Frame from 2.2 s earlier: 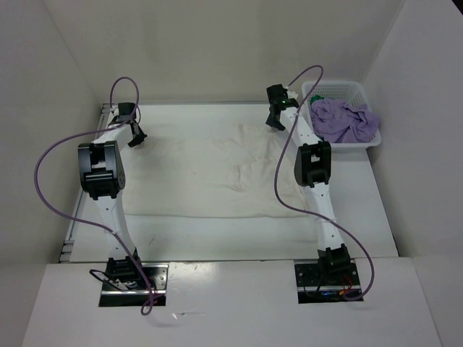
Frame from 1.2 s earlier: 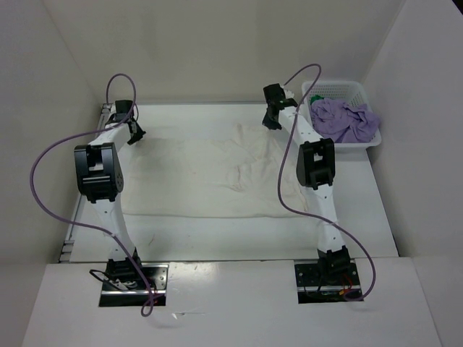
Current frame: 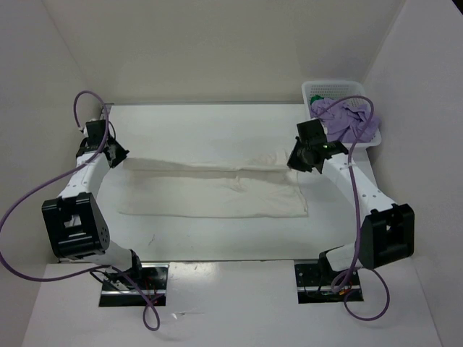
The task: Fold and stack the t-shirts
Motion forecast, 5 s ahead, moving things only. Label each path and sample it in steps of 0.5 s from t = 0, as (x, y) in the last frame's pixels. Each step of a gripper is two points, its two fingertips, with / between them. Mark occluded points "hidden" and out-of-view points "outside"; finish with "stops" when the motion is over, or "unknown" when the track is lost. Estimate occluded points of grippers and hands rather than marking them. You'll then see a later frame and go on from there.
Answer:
robot's left gripper: (123, 157)/(123, 157) (121, 175)/(123, 173) (133, 166)/(135, 163) (159, 178)/(161, 176) (156, 185)/(158, 183) (157, 176)/(159, 174) (161, 183)/(163, 181) (160, 188)/(162, 185) (155, 183)/(158, 181) (156, 173)/(159, 171) (157, 180)/(159, 178)
robot's right gripper: (291, 166)/(291, 166) (293, 184)/(297, 186) (257, 166)/(260, 167) (251, 171)/(254, 171) (256, 186)/(256, 186) (247, 172)/(253, 172) (249, 172)/(257, 171) (256, 181)/(256, 181) (257, 191)/(257, 191) (259, 188)/(260, 188) (250, 194)/(251, 194)

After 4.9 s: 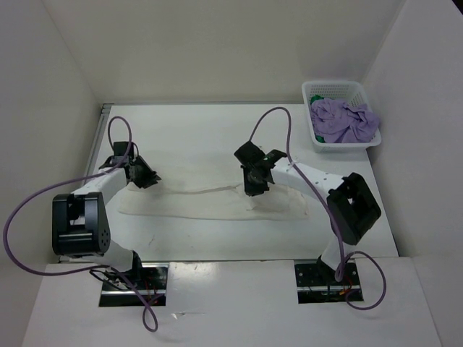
robot's left gripper: (157, 181)/(160, 179) (156, 183)/(158, 180) (155, 179)/(157, 176) (152, 172)/(155, 169) (156, 176)/(158, 174) (154, 183)/(154, 183) (146, 196)/(146, 196) (163, 185)/(163, 184) (162, 179)/(163, 178) (153, 175)/(153, 175) (147, 171)/(149, 169)
robot's right gripper: (251, 194)/(252, 194) (245, 207)/(249, 206) (247, 209)/(247, 209) (236, 214)/(236, 214) (252, 190)/(252, 190) (253, 178)/(253, 178) (271, 171)/(271, 171) (277, 164)/(280, 165) (286, 170)/(291, 173) (289, 169)/(289, 169) (290, 163)/(296, 167)

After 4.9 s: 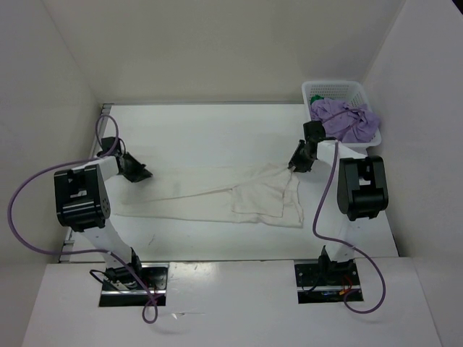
white t-shirt: (213, 194) (213, 194) (211, 192) (202, 178) (193, 164) (191, 160) (204, 166) (238, 179) stops
robot's left gripper: (149, 175)/(150, 174) (170, 154)/(172, 152) (191, 168)/(193, 168) (189, 174)/(191, 174) (162, 172)/(167, 169) (158, 182)/(175, 174) (176, 184)/(184, 182) (191, 204)/(200, 203) (189, 227)/(199, 225) (191, 243)/(201, 241) (198, 247)/(200, 246)
robot's right gripper: (290, 167)/(294, 170) (277, 164)/(277, 164) (258, 191)/(258, 191) (227, 131)/(227, 132) (195, 151)/(201, 153) (191, 181)/(198, 184) (219, 185)/(219, 185) (259, 185)/(267, 188) (244, 234)/(257, 240) (251, 255)/(256, 258) (246, 252)/(250, 255)

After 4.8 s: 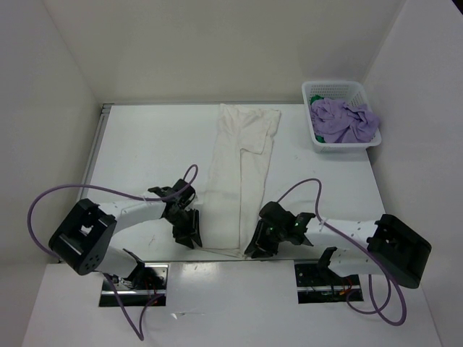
white t-shirt: (238, 179) (239, 175) (243, 156) (245, 153) (244, 152) (240, 157) (233, 165) (230, 169) (233, 171) (236, 164) (237, 154)
robot's left gripper: (194, 247)/(201, 245) (199, 242)/(199, 242) (209, 162)/(209, 162) (216, 152)/(219, 151) (220, 166)/(224, 165) (210, 195)/(215, 193) (195, 207)/(205, 202) (202, 213)/(202, 213) (195, 220)/(195, 220) (207, 149)/(207, 149) (213, 133)/(213, 133)
robot's right gripper: (246, 253)/(251, 256) (247, 248)/(247, 248) (265, 165)/(265, 165) (271, 161)/(271, 161) (263, 165)/(263, 165) (259, 193)/(262, 194) (257, 211)/(266, 214) (255, 214)/(255, 214) (253, 228)/(253, 228) (262, 158)/(262, 158) (264, 140)/(264, 140)

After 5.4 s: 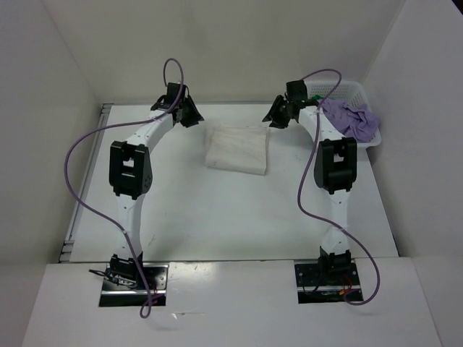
white t-shirt: (237, 149) (237, 151) (231, 157) (230, 155) (215, 143) (135, 127) (126, 128) stops
purple t-shirt: (344, 121) (344, 121) (344, 121) (344, 121) (344, 121) (344, 121) (344, 121) (343, 121) (343, 121) (342, 121) (298, 150)
robot's left gripper: (200, 122)/(204, 120) (225, 165)/(228, 163) (207, 173)/(223, 164) (202, 169)/(209, 165) (201, 141)/(201, 140) (120, 153)/(126, 140) (129, 149)/(136, 137) (202, 183)/(213, 178) (202, 186)/(214, 182) (204, 183)/(216, 179) (186, 164)/(195, 156)
robot's right gripper: (263, 122)/(269, 125) (252, 161)/(252, 161) (250, 161)/(250, 161) (247, 148)/(255, 151) (252, 156)/(260, 160) (254, 169)/(262, 172) (261, 165)/(267, 168) (322, 107)/(330, 113) (337, 119)/(346, 124) (341, 116)/(341, 116) (301, 22)/(301, 22)

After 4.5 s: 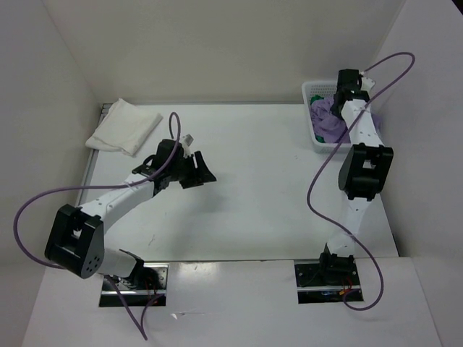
purple t-shirt: (342, 121) (298, 150) (255, 178) (218, 203) (221, 202) (223, 202) (222, 205) (222, 205) (222, 201) (219, 186) (215, 169)
robot's left gripper: (204, 183)/(216, 179) (186, 164)/(195, 156) (159, 167)/(166, 156) (167, 182)/(178, 177) (196, 211)/(200, 211) (194, 144)/(194, 143) (218, 208)/(231, 213) (224, 235)/(237, 241) (228, 234)/(228, 234) (184, 164)/(184, 164) (157, 97)/(157, 97)
robot's right gripper: (341, 116)/(341, 116) (301, 22)/(301, 22) (253, 65)/(253, 65) (266, 121)/(266, 121) (290, 142)/(290, 142) (288, 135)/(288, 135) (288, 149)/(288, 149) (290, 152)/(290, 152) (291, 150)/(291, 150) (291, 150)/(291, 150) (289, 122)/(289, 122)

